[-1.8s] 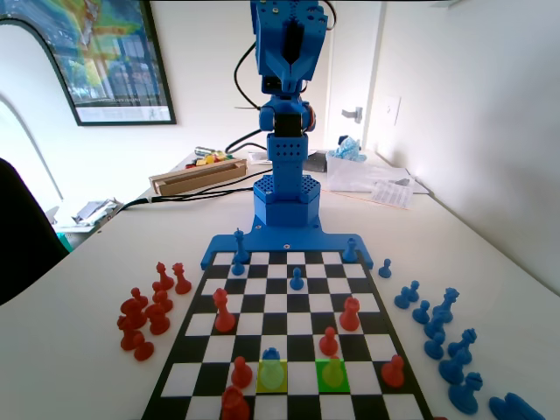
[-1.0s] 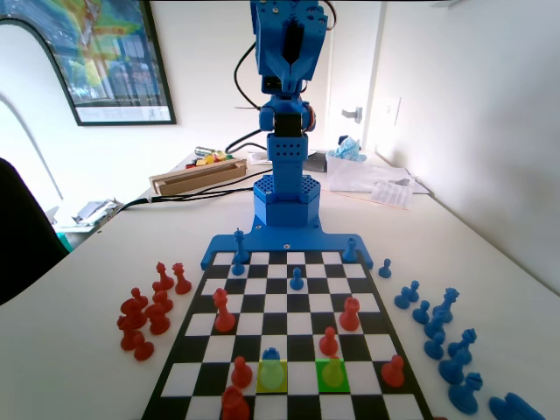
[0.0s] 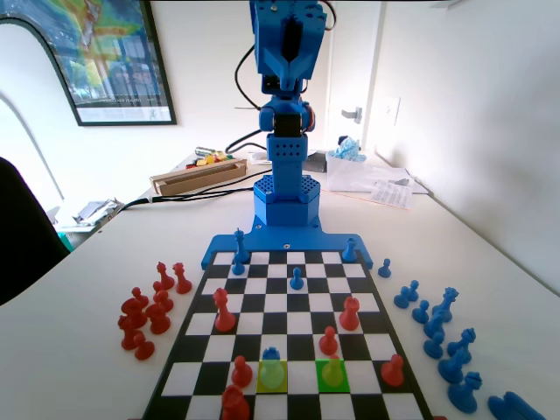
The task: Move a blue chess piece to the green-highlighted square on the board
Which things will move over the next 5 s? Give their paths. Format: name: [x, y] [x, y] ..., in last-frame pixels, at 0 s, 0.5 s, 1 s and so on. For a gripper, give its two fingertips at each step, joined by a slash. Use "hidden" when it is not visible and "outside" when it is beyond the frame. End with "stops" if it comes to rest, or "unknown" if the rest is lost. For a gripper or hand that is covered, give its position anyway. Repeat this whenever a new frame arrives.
gripper: [280, 110]/[280, 110] [283, 106]/[283, 106] [286, 115]/[286, 115] [282, 184]/[282, 184] [304, 288]/[304, 288] [339, 343]/[341, 343] [321, 371]/[345, 377] [320, 379]/[343, 384] [323, 378]/[344, 383] [322, 379]/[339, 382] [324, 386]/[338, 388]

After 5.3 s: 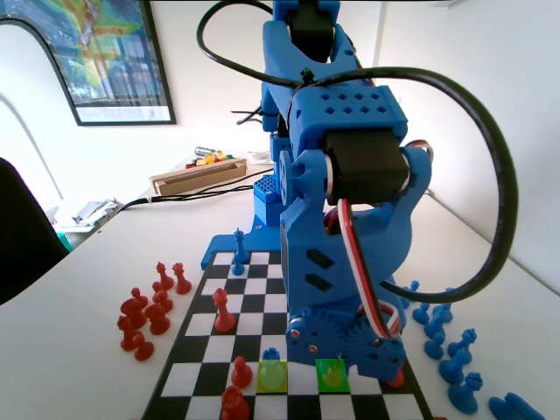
red pawn: [333, 372] [333, 371] [304, 381] [172, 308] [132, 250] [133, 243] [136, 252] [140, 267] [146, 284] stops
gripper: [324, 385]/[332, 386] [326, 382]/[328, 382] [301, 395]/[304, 396] [164, 333]/[165, 334] [131, 264]/[132, 265] [135, 248]/[135, 249] [141, 250]/[141, 251] [138, 276]/[138, 277] [146, 293]/[146, 294] [153, 295]/[155, 302] [149, 279]/[151, 286]

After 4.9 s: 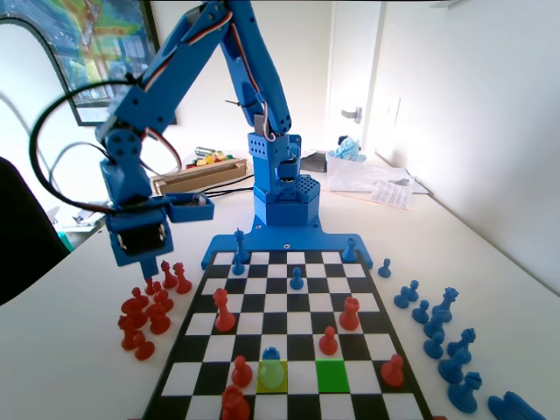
gripper: [153, 284]/[155, 291] [134, 263]/[137, 270] [170, 273]/[181, 279] [237, 298]/[255, 303] [255, 343]/[275, 348] [256, 370]/[277, 376] [273, 374]/[294, 379] [264, 376]/[284, 381] [263, 389]/[284, 394] [263, 392]/[283, 397] [263, 391]/[269, 392]

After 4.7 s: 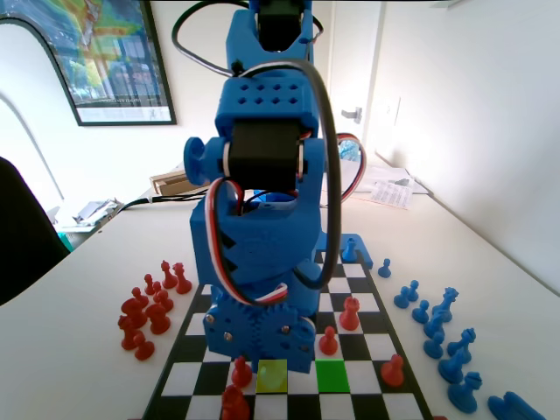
blue rook: [270, 369] [289, 365] [309, 361] [325, 359] [329, 363] [333, 367] stops
gripper: [263, 392]/[273, 394] [264, 385]/[269, 386] [291, 369]/[297, 371] [315, 367]/[321, 369] [317, 375]/[323, 376] [329, 375]/[335, 376] [326, 377]/[334, 378] [321, 378]/[341, 382] [321, 375]/[348, 381] [322, 268]/[340, 269] [307, 90]/[307, 90]

